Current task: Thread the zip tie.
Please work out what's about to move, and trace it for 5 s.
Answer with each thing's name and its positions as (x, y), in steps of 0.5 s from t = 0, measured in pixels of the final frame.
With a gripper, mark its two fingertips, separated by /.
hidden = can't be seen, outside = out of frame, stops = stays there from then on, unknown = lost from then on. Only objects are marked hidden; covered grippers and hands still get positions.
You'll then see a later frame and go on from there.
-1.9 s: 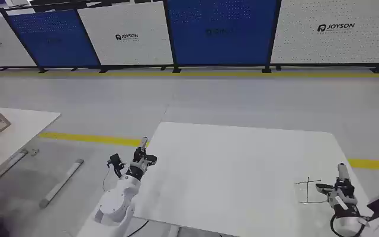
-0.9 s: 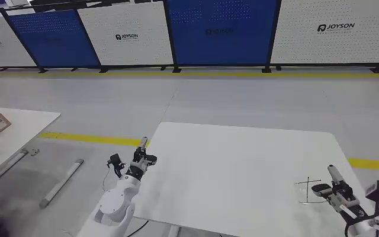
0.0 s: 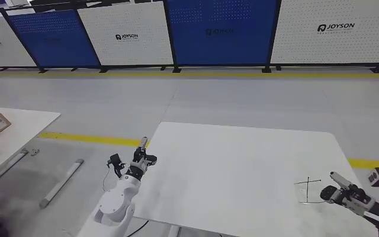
robot's right gripper: (332, 173)/(322, 191) (344, 178)/(341, 198) (341, 179)/(344, 200) (332, 187)/(347, 207) (332, 187)/(347, 207) (331, 187)/(347, 207) (327, 190)/(348, 208) (325, 190)/(347, 207) (322, 189)/(345, 206) stops

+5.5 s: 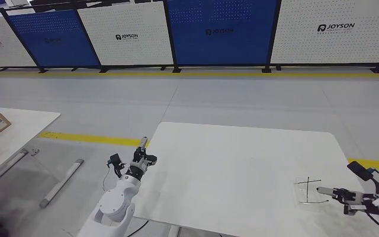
black zip tie: (314, 202) (314, 202) (314, 202) (313, 201) (314, 201) (316, 198) (321, 192) (318, 192) (277, 188) (266, 183) (258, 181)
robot's left gripper: (152, 155)/(145, 136) (152, 155)/(145, 136) (152, 155)/(145, 136) (152, 155)/(145, 136) (152, 155)/(145, 136) (152, 155)/(145, 136) (152, 155)/(145, 136) (152, 155)/(145, 136) (152, 155)/(145, 136) (153, 154)/(146, 134) (189, 159)/(184, 135)
robot's right gripper: (318, 189)/(344, 208) (316, 185)/(342, 206) (326, 197)/(329, 199) (323, 196)/(332, 202) (322, 197)/(330, 202) (326, 198)/(327, 199) (333, 193)/(333, 194) (335, 193)/(335, 193) (289, 181)/(290, 182) (279, 184)/(280, 184) (257, 175)/(257, 175)

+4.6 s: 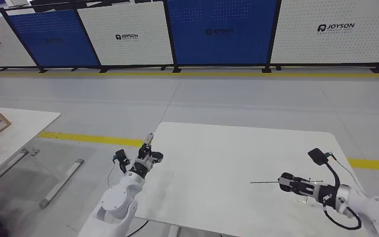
black zip tie: (266, 182) (256, 180) (246, 179) (239, 176) (236, 171) (230, 172) (228, 171) stops
robot's left gripper: (159, 153)/(151, 132) (191, 161)/(186, 135) (197, 165)/(191, 138) (209, 173)/(203, 143) (221, 191)/(218, 159) (224, 189)/(219, 156) (227, 190)/(222, 156) (230, 187)/(223, 153) (230, 186)/(222, 152) (230, 178)/(226, 162) (230, 173)/(230, 173)
robot's right gripper: (278, 180)/(278, 180) (257, 175)/(258, 174) (256, 174)/(257, 173) (248, 174)/(248, 174) (240, 170)/(240, 169) (237, 170)/(238, 170) (236, 170)/(236, 169) (236, 171)/(236, 170) (233, 172)/(233, 171) stops

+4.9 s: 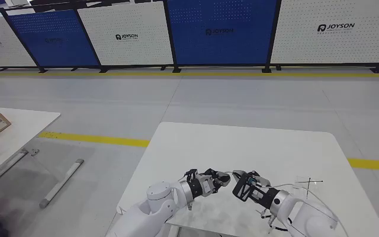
robot's left gripper: (230, 173)/(230, 173) (230, 181)/(226, 161) (231, 183)/(225, 158) (230, 171)/(230, 170) (227, 170)/(227, 170) (227, 173)/(227, 173) (226, 170)/(226, 170) (227, 171)/(227, 171) (231, 172)/(231, 172) stops
robot's right gripper: (233, 172)/(233, 171) (233, 172)/(233, 171) (233, 172)/(233, 171) (233, 172)/(233, 171) (234, 178)/(249, 159) (240, 191)/(259, 178) (240, 191)/(255, 184) (239, 186)/(247, 186) (236, 181)/(241, 184) (236, 182)/(236, 182) (237, 183)/(237, 183)

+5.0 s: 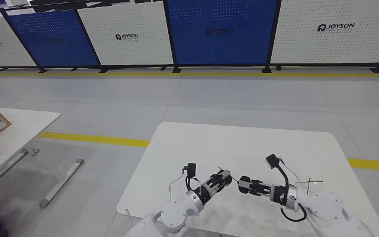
robot's left gripper: (230, 171)/(230, 170) (227, 182)/(231, 166) (228, 182)/(233, 167) (235, 178)/(236, 177) (231, 184)/(234, 169) (232, 184)/(233, 167) (233, 181)/(234, 171) stops

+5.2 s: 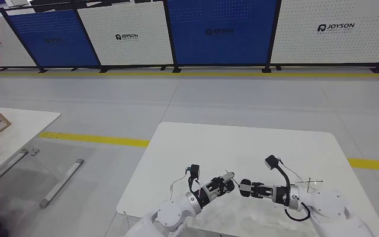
black zip tie: (233, 178) (232, 178) (232, 177) (230, 176) (228, 175) (227, 174) (226, 172) stops
robot's left gripper: (232, 180)/(234, 172) (234, 176)/(234, 176) (232, 180)/(234, 171) (233, 175)/(233, 175) (229, 172)/(229, 172) (225, 170)/(225, 170) stops
robot's right gripper: (238, 187)/(238, 187) (237, 187)/(238, 187) (237, 187)/(237, 187) (237, 187)/(237, 187) (253, 179)/(253, 183) (255, 179)/(257, 181) (266, 190)/(274, 185) (280, 179)/(300, 182) (288, 172)/(311, 180) (292, 175)/(321, 184) (305, 183)/(318, 187)

